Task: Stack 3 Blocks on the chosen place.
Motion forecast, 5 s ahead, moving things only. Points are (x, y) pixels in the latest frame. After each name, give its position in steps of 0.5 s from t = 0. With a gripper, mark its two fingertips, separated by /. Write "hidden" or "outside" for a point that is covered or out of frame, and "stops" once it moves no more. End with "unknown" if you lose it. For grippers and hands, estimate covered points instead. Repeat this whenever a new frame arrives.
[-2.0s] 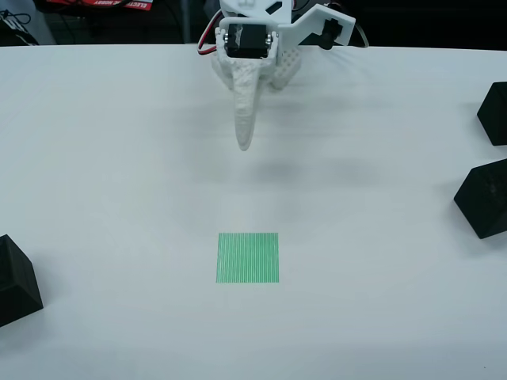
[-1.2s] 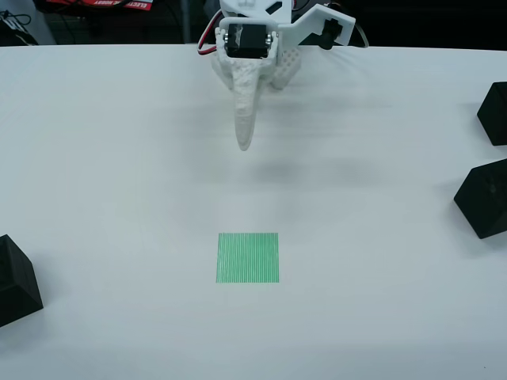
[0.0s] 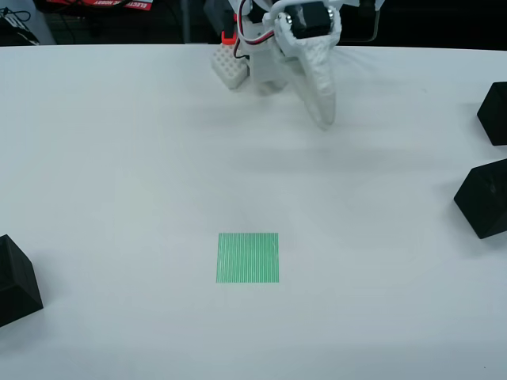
black block: (490, 198) (490, 198) (490, 198) (490, 198) (490, 198) (490, 198) (490, 198) (491, 194) (465, 195) (389, 197) (313, 199)
white robot gripper: (324, 129)/(330, 124) (455, 24)/(465, 14) (459, 90)/(503, 100) (456, 132)/(505, 156) (454, 142)/(505, 173) (458, 169)/(505, 204) (465, 182)/(505, 220) (474, 180)/(505, 210) (450, 176)/(475, 206) (380, 181)/(395, 213) (309, 186)/(314, 220)

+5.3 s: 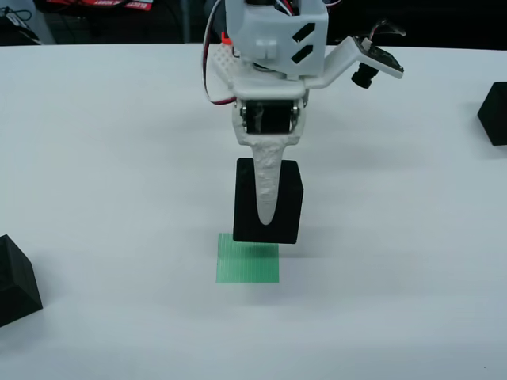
black block: (268, 200) (255, 216) (244, 231) (244, 237) stops
white robot gripper: (267, 188)/(266, 224) (255, 205)/(252, 241) (244, 221)/(241, 257) (243, 225)/(240, 268) (247, 218)/(245, 269) (313, 180)/(351, 218) (438, 146)/(475, 160) (505, 112)/(505, 110) (501, 117)/(505, 107) (504, 115)/(505, 101) (505, 118)/(505, 106)

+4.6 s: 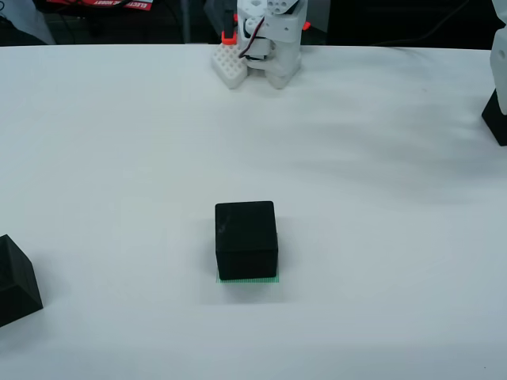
black block: (505, 114) (505, 116) (505, 124) (501, 126) (462, 131) (371, 142) (289, 155) (245, 173) (231, 190) (234, 199) (235, 202)
white robot gripper: (505, 114)/(505, 100) (505, 120)/(505, 108) (501, 127)/(505, 117) (481, 128)/(505, 123) (431, 131)/(477, 130) (335, 136)/(403, 140) (250, 142)/(333, 152) (206, 156)/(285, 174) (193, 173)/(269, 195) (196, 184)/(270, 205) (197, 191)/(276, 209)

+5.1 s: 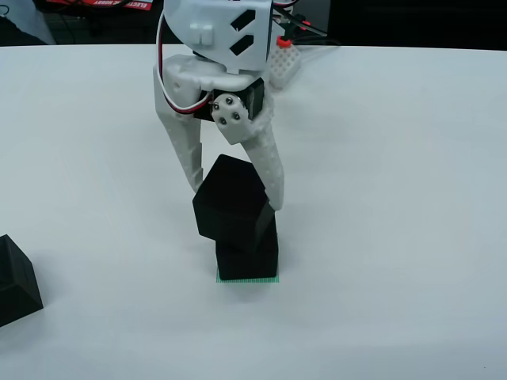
black block: (5, 282) (5, 282) (5, 282) (5, 282) (5, 282) (5, 282) (5, 282) (4, 285) (0, 289) (21, 283) (120, 251)
white robot gripper: (197, 192)/(277, 210) (174, 172)/(253, 191) (116, 129)/(177, 154) (60, 162)/(52, 203) (39, 189)/(34, 234) (18, 215)/(15, 265) (8, 243)/(2, 299) (12, 259)/(17, 313) (0, 256)/(0, 302) (17, 250)/(47, 294) (90, 212)/(140, 256)

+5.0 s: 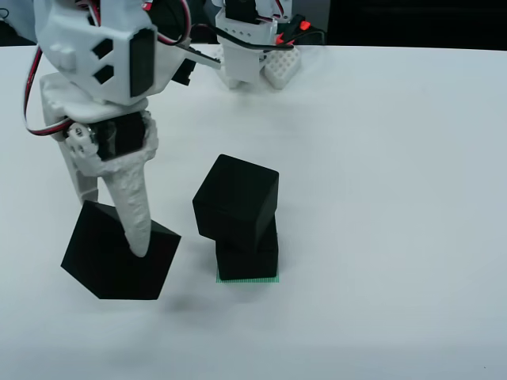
black block: (120, 251) (181, 208) (242, 165) (228, 161) (213, 166) (218, 168) (229, 164) (234, 161) (239, 157) (245, 158) (250, 159)
white robot gripper: (90, 212)/(140, 256) (142, 173)/(213, 204) (194, 133)/(285, 151) (182, 130)/(270, 148) (173, 131)/(258, 152) (180, 131)/(266, 152) (191, 129)/(278, 147) (196, 126)/(284, 144) (202, 123)/(290, 140) (212, 105)/(285, 118) (224, 83)/(277, 91)

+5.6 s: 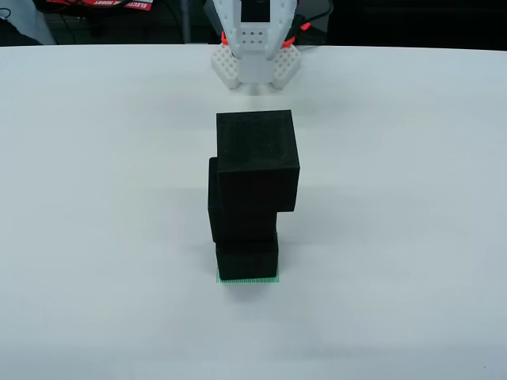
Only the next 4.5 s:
white robot gripper: (237, 58)/(269, 59) (238, 83)/(253, 83) (240, 108)/(238, 106) (240, 128)/(238, 129) (239, 148)/(238, 151) (239, 152)/(238, 156) stops

